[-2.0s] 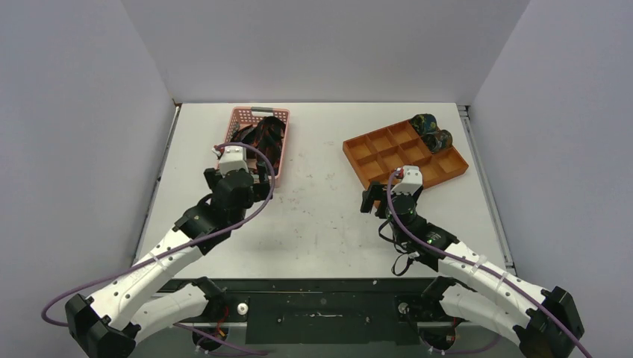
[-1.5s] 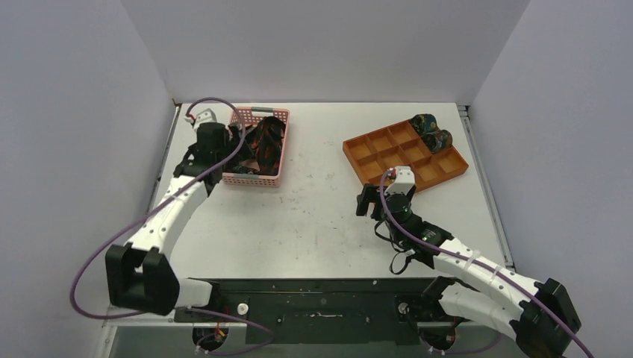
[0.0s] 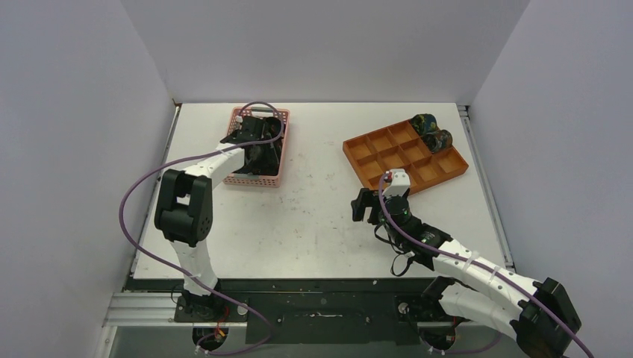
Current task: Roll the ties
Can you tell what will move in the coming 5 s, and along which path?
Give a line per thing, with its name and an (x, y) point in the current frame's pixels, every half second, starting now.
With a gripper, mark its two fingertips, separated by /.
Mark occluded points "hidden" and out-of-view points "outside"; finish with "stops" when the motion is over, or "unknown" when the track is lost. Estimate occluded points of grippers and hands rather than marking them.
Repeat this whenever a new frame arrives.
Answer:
dark tie with orange flowers: (261, 146) (261, 146) (262, 147) (272, 187) (277, 174) (268, 177) (250, 159) (233, 141) (259, 147) (265, 173) (280, 232)
robot's left gripper: (260, 167)/(274, 163) (268, 168)/(268, 168) (269, 119)/(269, 119) (275, 144)/(275, 144) (280, 142)/(280, 142) (276, 154)/(276, 154) (190, 54)/(190, 54) outside (222, 10)/(222, 10) (238, 68)/(238, 68) (290, 178)/(290, 178)
robot's right gripper: (352, 202)/(377, 200) (353, 203)/(378, 201) (357, 196)/(383, 194) (345, 185)/(366, 178) (325, 202)/(337, 185) (334, 207)/(343, 184) (335, 199)/(346, 177) (338, 191)/(349, 167) (289, 224)/(285, 191) (291, 192)/(292, 192) (310, 205)/(327, 176)

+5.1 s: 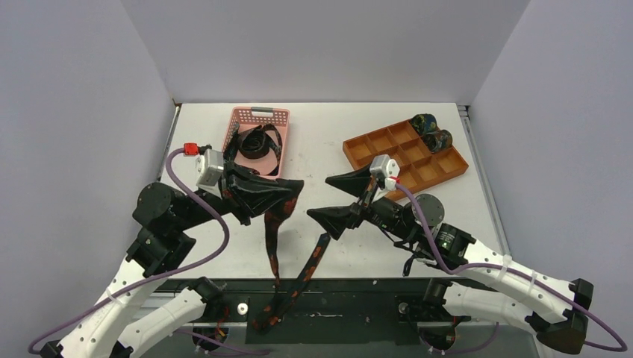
dark tie with orange flowers: (282, 240) (273, 221) (260, 209) (243, 241) (247, 235) (323, 204) (306, 213) (309, 253) (313, 245) (319, 213) (322, 210)
robot's left gripper: (293, 186)/(293, 186) (293, 188)/(293, 188) (216, 110)/(216, 110) (179, 137)/(179, 137) (178, 146)/(178, 146) (245, 167)/(245, 167) (279, 171)/(279, 171) (311, 215)/(311, 215) (297, 196)/(297, 196) (323, 139)/(323, 139) (335, 121)/(335, 121)
robot's right gripper: (309, 210)/(325, 180) (305, 219)/(318, 189) (317, 210)/(340, 193) (318, 241)/(336, 232) (351, 224)/(352, 224) (428, 136)/(430, 137) (380, 176)/(381, 175) (362, 221)/(375, 199) (353, 215)/(350, 194) (356, 186)/(338, 186) (365, 170)/(343, 171)

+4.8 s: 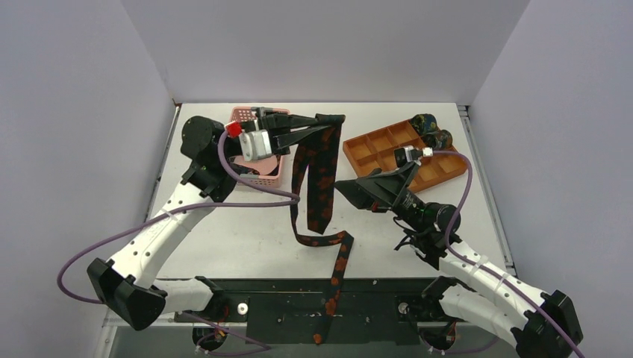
dark tie with orange flowers: (319, 202) (325, 223) (326, 223) (325, 212) (331, 209) (336, 209) (338, 210) (339, 211) (336, 209) (334, 210) (335, 216)
robot's left gripper: (331, 121)/(331, 121) (335, 152)/(335, 152) (337, 160)/(337, 160) (337, 131)/(337, 131) (351, 147)/(351, 147) (350, 147)/(350, 147) (357, 152)/(357, 152) (354, 154)/(354, 154) (349, 150)/(349, 150) (344, 143)/(344, 143) (357, 168)/(357, 168)
robot's right gripper: (358, 180)/(338, 183) (355, 148)/(337, 158) (352, 153)/(334, 166) (367, 149)/(350, 157) (351, 136)/(336, 151) (366, 135)/(345, 148) (367, 136)/(346, 148) (367, 135)/(346, 148) (361, 137)/(344, 150) (360, 136)/(344, 148) (355, 136)/(339, 149)

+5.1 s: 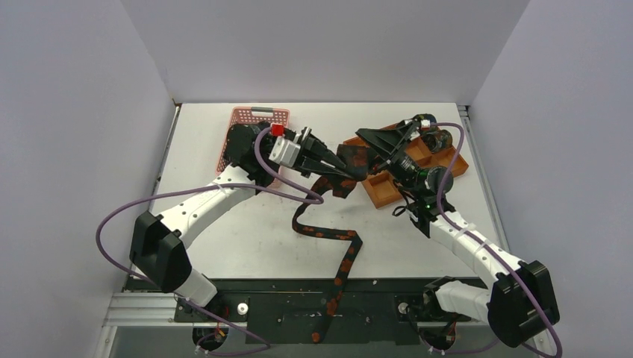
dark tie with orange flowers: (336, 219) (340, 215) (342, 218) (345, 209) (365, 205) (385, 194) (399, 169) (412, 145) (408, 149) (409, 153) (400, 176)
robot's left gripper: (355, 175)/(355, 175) (352, 204)/(352, 204) (341, 249)/(341, 249) (336, 252)/(336, 252) (303, 215)/(314, 244) (295, 225)/(311, 234) (303, 205)/(317, 221) (346, 195)/(357, 221) (337, 274)/(345, 297) (330, 303)/(335, 319) (329, 313)/(329, 313)
robot's right gripper: (358, 133)/(341, 147) (351, 133)/(342, 140) (353, 128)/(349, 132) (362, 123)/(362, 124) (412, 95)/(413, 96) (471, 40)/(472, 40) outside outside (463, 11)/(463, 11) (467, 22)/(468, 23) (461, 29)/(461, 29)

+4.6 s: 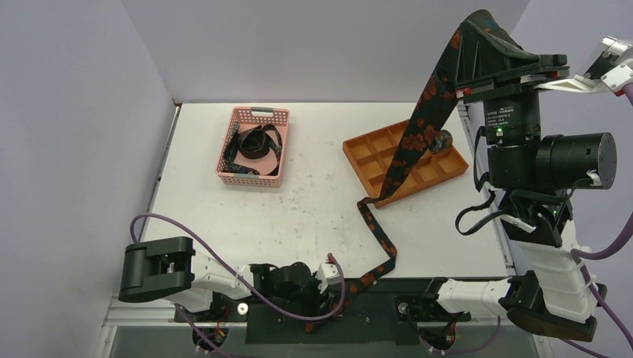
dark tie with orange flowers: (409, 153) (396, 185) (382, 216) (350, 227) (358, 237) (364, 241) (368, 242) (370, 244) (369, 246) stops
robot's left gripper: (332, 311)/(335, 319) (326, 291)/(326, 291) (234, 190)/(234, 190) (148, 180)/(148, 180) (198, 183)/(198, 183) (272, 196)/(272, 196) (349, 219)/(349, 219) (391, 221)/(389, 246) (367, 200)/(379, 230) (361, 215)/(377, 223) (380, 226)/(396, 232)
robot's right gripper: (466, 23)/(466, 23) (460, 41)/(460, 42) (470, 112)/(470, 112) (487, 137)/(487, 138) (486, 166)/(486, 166) (457, 187)/(457, 188) (444, 197)/(444, 197) (440, 202)/(441, 202) (440, 201)/(440, 201) (436, 203)/(436, 203) (433, 213)/(433, 213)

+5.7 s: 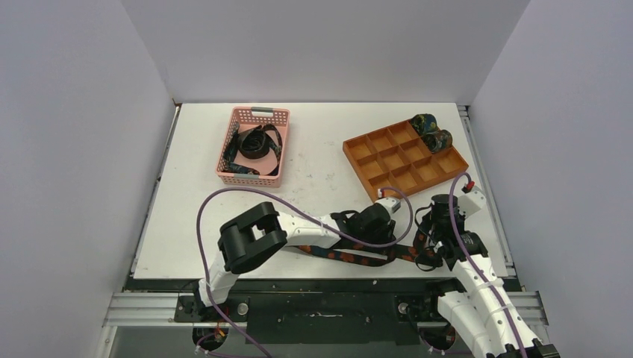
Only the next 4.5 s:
dark tie with orange flowers: (368, 250) (365, 249) (358, 248) (352, 247) (341, 245) (326, 242) (311, 239) (304, 238) (309, 239) (314, 241)
robot's left gripper: (388, 246)/(392, 248) (367, 249)/(367, 249) (350, 233)/(350, 233) (332, 222)/(332, 222) (324, 217)/(324, 217) (306, 218)/(306, 218) (294, 221)/(294, 221) (280, 219)/(280, 219) (287, 224)/(287, 224) (301, 225)/(301, 225)
robot's right gripper: (432, 212)/(432, 213) (418, 207)/(418, 208) (380, 208)/(381, 209) (434, 207)/(434, 207) (444, 179)/(464, 202) (374, 240)/(382, 243) (344, 235)/(348, 237) (310, 225)/(331, 231) (374, 216)/(397, 232) (401, 228)/(419, 246)

